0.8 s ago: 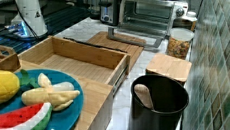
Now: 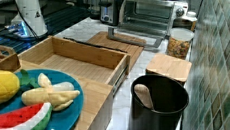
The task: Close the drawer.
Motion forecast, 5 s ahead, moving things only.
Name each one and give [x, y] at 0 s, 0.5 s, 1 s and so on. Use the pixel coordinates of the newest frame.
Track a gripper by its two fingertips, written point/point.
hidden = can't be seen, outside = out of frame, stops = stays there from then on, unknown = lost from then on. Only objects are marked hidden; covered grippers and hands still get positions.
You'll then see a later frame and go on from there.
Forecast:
wooden drawer with black handle: [76, 65] [76, 65] [76, 65] [76, 65] [76, 65] [75, 66] [74, 67] [70, 70] [56, 84] [48, 91] [46, 94]
black robot gripper: outside outside [107, 24]/[109, 24] [105, 31]/[107, 32] [102, 39]/[105, 39] [99, 43]/[102, 43] [97, 46]/[99, 47] [92, 52]/[95, 52] [84, 63]/[87, 64] [79, 69]/[82, 70] [75, 72]/[78, 72]

